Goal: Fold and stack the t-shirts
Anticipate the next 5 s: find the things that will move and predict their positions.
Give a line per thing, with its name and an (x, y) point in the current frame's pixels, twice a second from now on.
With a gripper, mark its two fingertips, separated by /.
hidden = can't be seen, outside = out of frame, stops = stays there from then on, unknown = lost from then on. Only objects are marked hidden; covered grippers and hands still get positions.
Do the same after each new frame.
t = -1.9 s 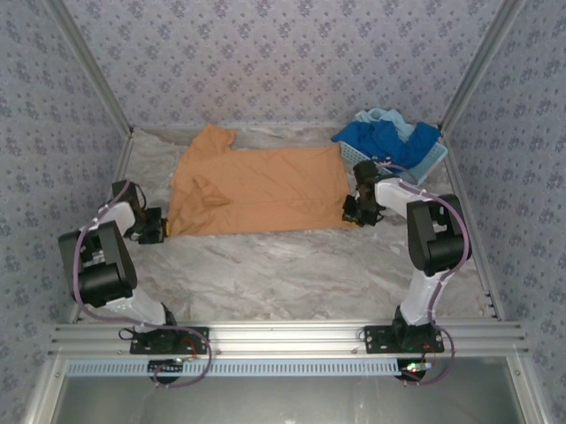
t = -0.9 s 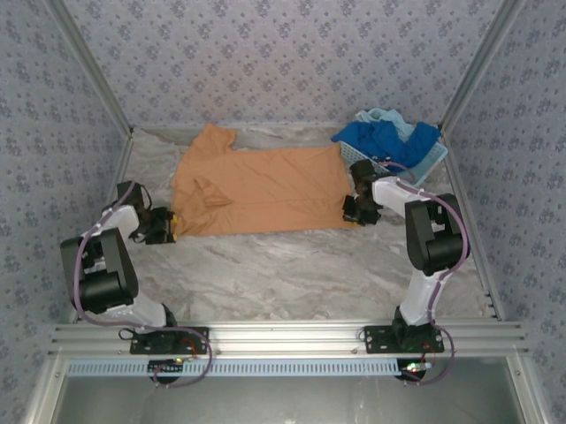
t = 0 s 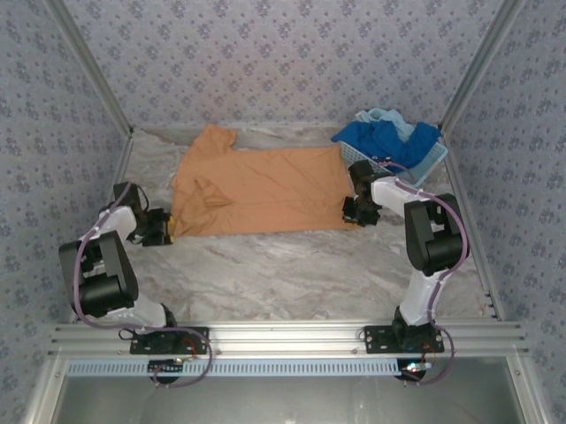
orange t-shirt: (255, 188) (255, 189) (255, 190) (255, 192) (255, 194) (255, 194) (255, 195) (258, 204) (263, 221) stops
robot's left gripper: (172, 239)/(171, 226) (176, 239)/(176, 233) (166, 229)/(166, 229) (164, 244)/(164, 239) (185, 236)/(189, 228) (174, 236)/(177, 231) (163, 235)/(167, 230) (163, 260)/(167, 257) (154, 280)/(157, 276) (187, 251)/(191, 246) (173, 264)/(177, 260)
robot's right gripper: (351, 223)/(354, 224) (351, 223)/(354, 224) (352, 224)/(354, 224) (352, 224)/(354, 225) (351, 223)/(356, 225) (351, 230)/(356, 232) (353, 230)/(358, 231) (356, 238)/(362, 239) (358, 276)/(366, 277) (358, 258)/(366, 260) (354, 262)/(362, 263)

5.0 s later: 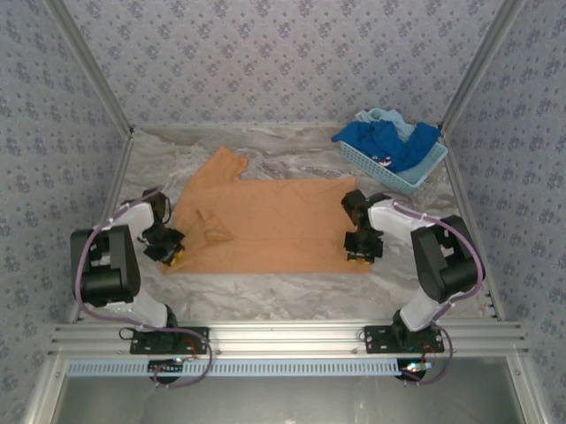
orange t-shirt: (260, 223) (256, 231) (253, 235) stops
robot's left gripper: (173, 263)/(177, 259) (171, 260)/(178, 250) (196, 255)/(202, 247) (204, 241)/(204, 241) (223, 222)/(224, 222) (239, 225)/(245, 225) (201, 233)/(206, 230) (184, 254)/(187, 251) (175, 256)/(179, 253) (175, 186)/(186, 175) (182, 163)/(194, 153)
robot's right gripper: (354, 261)/(362, 263) (345, 261)/(356, 263) (329, 243)/(340, 246) (332, 239)/(342, 242) (337, 238)/(346, 241) (337, 238)/(347, 242) (337, 240)/(344, 242) (354, 249)/(359, 252) (350, 248)/(356, 251) (344, 203)/(354, 206) (335, 185)/(345, 188)

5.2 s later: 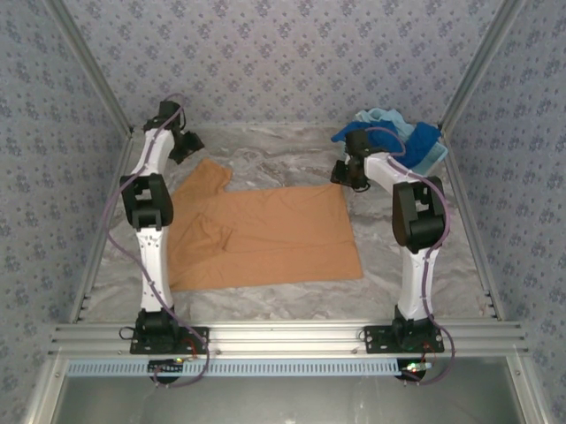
orange t-shirt: (251, 234) (251, 234) (251, 235) (252, 236) (254, 237) (255, 240) (256, 246) (256, 252) stops
robot's left gripper: (186, 158)/(198, 150) (195, 166)/(207, 160) (199, 168)/(200, 168) (201, 169)/(201, 169) (195, 166)/(195, 166) (184, 203)/(185, 203) (181, 253)/(181, 253) (174, 261)/(174, 261) (170, 264)/(171, 264) (177, 271)/(179, 270) (171, 245)/(177, 239)
robot's right gripper: (336, 180)/(346, 183) (336, 179)/(346, 182) (338, 183)/(348, 186) (335, 181)/(342, 183) (337, 184)/(337, 184) (344, 191)/(344, 191) (353, 227)/(354, 227) (353, 230)/(353, 230) (350, 235)/(359, 235) (352, 232)/(360, 233) (340, 234)/(346, 235)

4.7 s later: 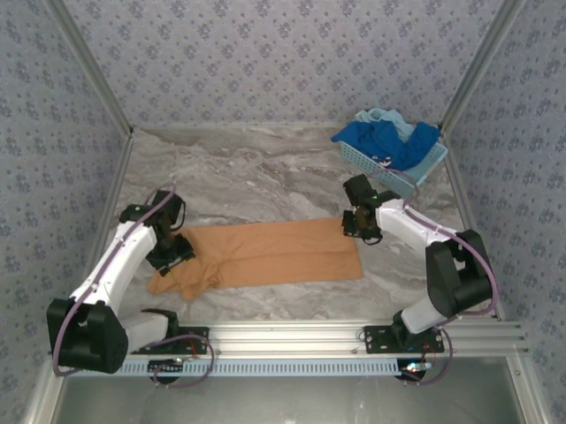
orange t-shirt: (253, 255) (252, 253) (251, 250) (251, 248) (254, 239) (259, 224) stops
robot's left gripper: (172, 271)/(185, 262) (172, 246)/(176, 243) (152, 248)/(154, 246) (183, 230)/(186, 225) (196, 217)/(199, 214) (216, 213)/(228, 210) (221, 245)/(231, 248) (221, 247)/(222, 247) (225, 247)/(237, 247) (183, 258)/(194, 250) (180, 243)/(185, 237)
robot's right gripper: (350, 232)/(358, 233) (334, 230)/(340, 231) (335, 220)/(341, 221) (328, 215)/(334, 217) (325, 209)/(331, 211) (320, 201)/(331, 203) (324, 212)/(335, 215) (325, 217)/(336, 219) (325, 218)/(335, 220) (318, 219)/(329, 221) (308, 215)/(319, 217)

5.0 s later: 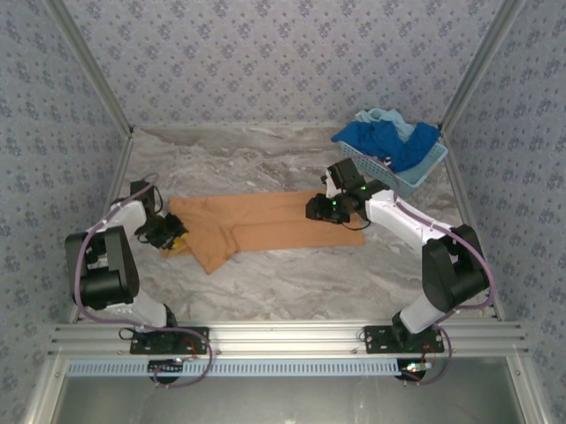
orange t-shirt: (259, 224) (259, 224) (259, 224) (260, 223) (261, 223) (263, 222) (270, 217) (277, 212) (282, 208) stops
robot's left gripper: (180, 242)/(185, 237) (182, 241)/(185, 237) (183, 236)/(184, 235) (176, 217)/(177, 217) (175, 205)/(176, 205) (170, 204)/(180, 198) (196, 236)/(198, 234) (205, 193)/(205, 192) (253, 155)/(254, 154) (242, 136)/(253, 128) (243, 271)/(255, 262)
robot's right gripper: (308, 215)/(319, 217) (299, 210)/(310, 213) (299, 211)/(309, 213) (300, 211)/(310, 214) (302, 213)/(312, 216) (317, 211)/(327, 214) (339, 209)/(347, 211) (343, 238)/(351, 241) (299, 264)/(306, 270) (304, 244)/(316, 254) (332, 257)/(345, 262)

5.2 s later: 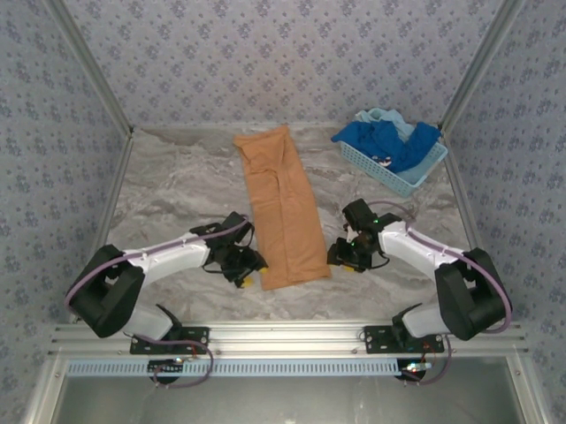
orange t-shirt: (283, 210) (283, 210) (283, 210) (281, 211) (280, 211) (278, 206) (276, 196) (275, 187) stops
robot's left gripper: (252, 282)/(264, 272) (263, 286)/(273, 279) (270, 280)/(271, 280) (263, 285)/(263, 285) (262, 285)/(263, 285) (263, 286)/(264, 285) (256, 240)/(257, 239) (249, 198)/(251, 195) (242, 214)/(248, 206) (253, 202)/(254, 202) (243, 194)/(249, 188)
robot's right gripper: (331, 264)/(344, 269) (327, 263)/(341, 267) (328, 268)/(338, 271) (318, 271)/(330, 275) (317, 277)/(323, 279) (320, 280)/(321, 280) (313, 234)/(314, 235) (301, 187)/(306, 190) (309, 191)/(319, 196) (308, 205)/(310, 206) (309, 211)/(315, 214)

